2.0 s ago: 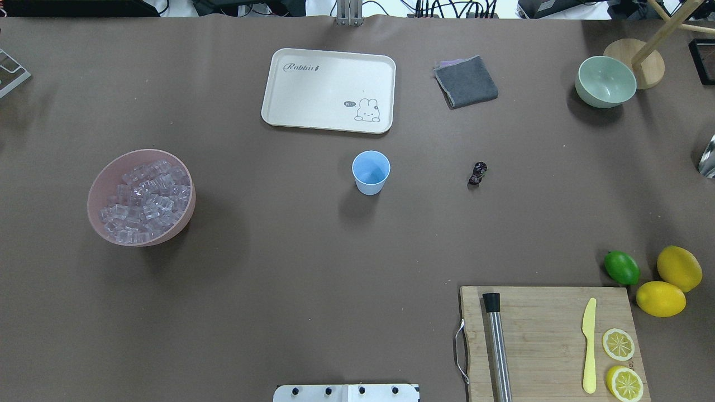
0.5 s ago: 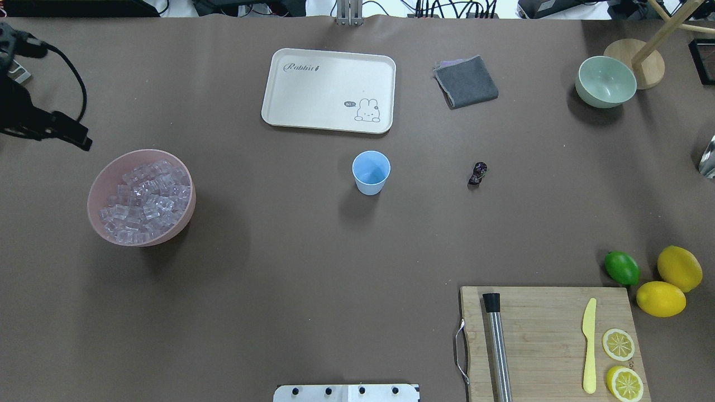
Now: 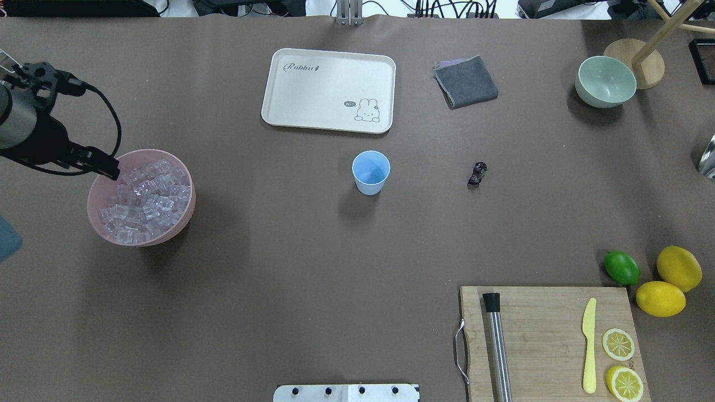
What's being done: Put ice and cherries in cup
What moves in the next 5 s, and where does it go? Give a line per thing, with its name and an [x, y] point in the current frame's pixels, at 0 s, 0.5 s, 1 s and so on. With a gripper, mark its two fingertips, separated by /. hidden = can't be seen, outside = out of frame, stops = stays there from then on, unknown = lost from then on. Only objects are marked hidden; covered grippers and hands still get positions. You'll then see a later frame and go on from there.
clear ice cube: [130, 227] [130, 227] hidden hidden hidden hidden hidden hidden hidden [196, 146] [277, 129]
robot's left gripper: [92, 184]/[135, 195] [104, 204]/[143, 216] [104, 213]/[138, 224] [108, 219]/[141, 229] [114, 223]/[142, 232] [119, 226]/[138, 232] [119, 226]/[135, 231] [122, 224]/[132, 227] [129, 198]/[139, 201] [194, 136]/[204, 138] [277, 120]/[287, 121]

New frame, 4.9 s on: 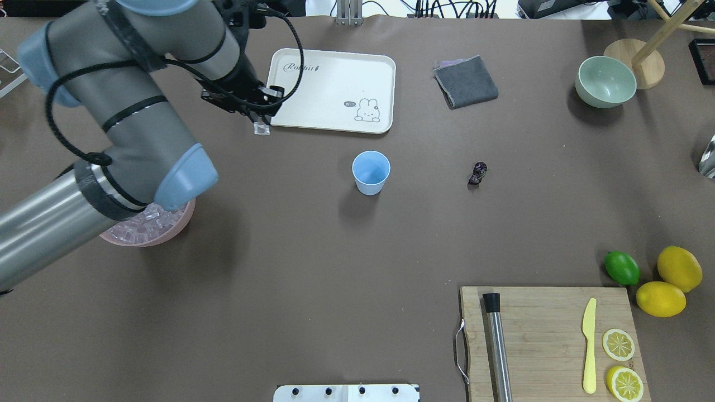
clear ice cube: [261, 127] [325, 138] [365, 159] [370, 162] [373, 168] [373, 175] stops
robot's left gripper: [258, 119]/[268, 120] [324, 132]/[333, 131] [359, 149]/[369, 148] [361, 148]/[371, 148] [364, 154]/[375, 154] [337, 144]/[368, 144] [213, 143]/[248, 145] [115, 159]/[152, 164] [120, 172]/[159, 179] [113, 188]/[154, 196] [130, 204]/[170, 211]

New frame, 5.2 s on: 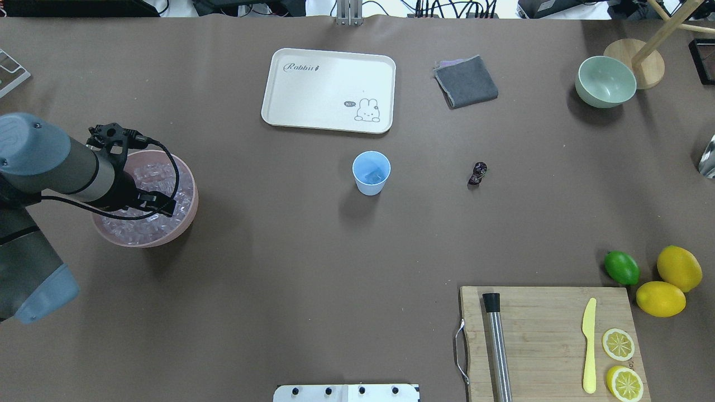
clear ice cube: [154, 212] [154, 213] [154, 213] [166, 198] [209, 145] [267, 111] [349, 108] [365, 119] [360, 135] [362, 143] [365, 152]
robot's left gripper: [130, 205]/[170, 212] [139, 206]/[171, 212] [151, 209]/[171, 213] [155, 203]/[175, 207] [180, 150]/[201, 154] [273, 94]/[297, 96] [356, 94]/[379, 96] [362, 116]/[383, 118] [350, 129]/[372, 131] [354, 136]/[375, 138] [357, 143]/[379, 146]

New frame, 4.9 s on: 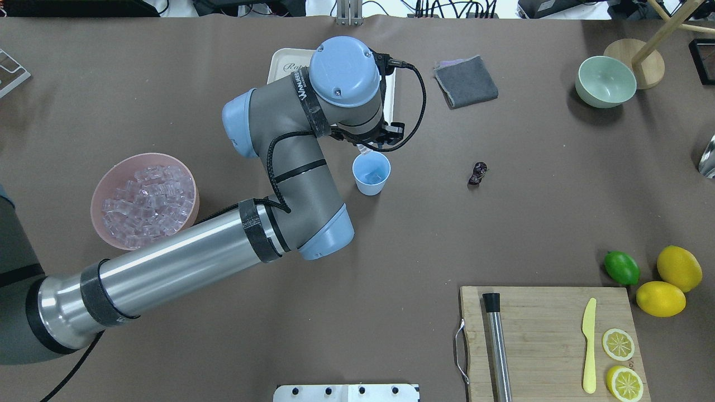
clear ice cube: [364, 147] [367, 164] [369, 176] stops
robot's left gripper: [357, 141]/[379, 144] [358, 148]/[381, 151] [330, 135]/[374, 139] [229, 111]/[272, 116] [198, 111]/[241, 117] [198, 113]/[240, 119] [198, 115]/[241, 121] [199, 115]/[241, 121] [202, 119]/[244, 125] [205, 122]/[247, 128] [207, 123]/[249, 129]
robot's right gripper: outside outside outside [583, 103]/[624, 102] [486, 149]/[527, 148] [457, 168]/[496, 167] [456, 175]/[494, 173] [456, 174]/[490, 171] [464, 173]/[482, 171] [472, 171]/[475, 171] [473, 163]/[474, 163]

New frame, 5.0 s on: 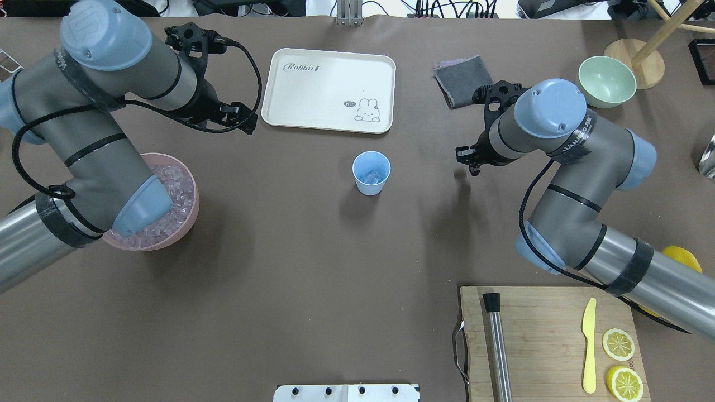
pair of dark cherries: [475, 166] [440, 139] [405, 146] [371, 157] [367, 155] [368, 161] [369, 166] stops
robot's left gripper: [207, 123]/[249, 129] [208, 123]/[251, 129] [208, 118]/[251, 125] [208, 119]/[250, 126] [209, 118]/[252, 125] [210, 118]/[252, 125] [186, 117]/[229, 123] [67, 92]/[109, 99] outside outside outside
robot's right gripper: [473, 162]/[474, 162] [441, 134]/[441, 134] [388, 139]/[389, 140] [369, 152]/[370, 152] [364, 149]/[366, 149] [354, 146]/[376, 146] [410, 99]/[456, 99] [627, 41]/[667, 34] outside outside outside

